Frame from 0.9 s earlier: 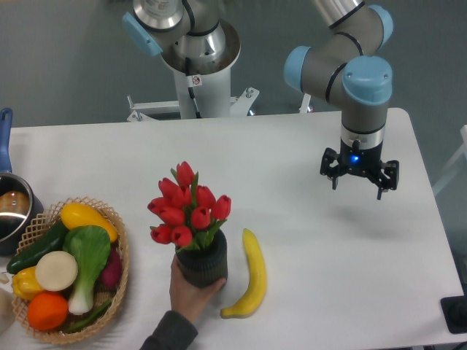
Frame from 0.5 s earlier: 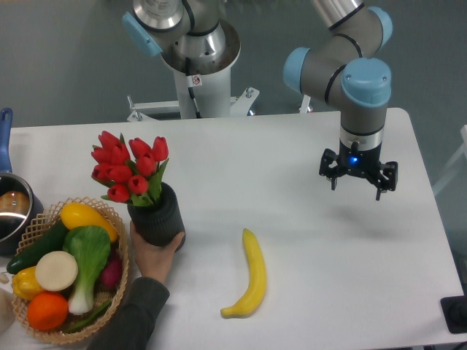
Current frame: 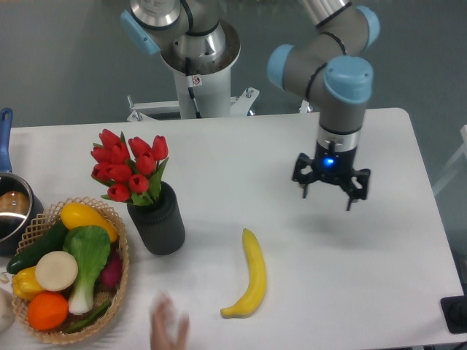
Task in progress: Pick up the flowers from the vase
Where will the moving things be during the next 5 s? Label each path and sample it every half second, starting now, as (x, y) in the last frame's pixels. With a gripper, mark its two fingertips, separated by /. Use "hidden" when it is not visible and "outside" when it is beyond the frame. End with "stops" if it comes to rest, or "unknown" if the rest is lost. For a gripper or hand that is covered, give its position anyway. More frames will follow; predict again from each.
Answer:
red tulip bouquet: (133, 171) (133, 171) (133, 171) (133, 171) (133, 171) (129, 171) (131, 157) (142, 139) (153, 125) (191, 128) (264, 154)
gripper: (349, 205)/(309, 195) (288, 202)/(246, 186) (233, 186)/(194, 163) (208, 189)/(174, 163) (166, 196)/(138, 164) (142, 188)/(142, 188) (138, 177)/(138, 177) (152, 162)/(152, 162) (159, 149)/(159, 149) (184, 143)/(184, 143) (287, 167)/(287, 167)

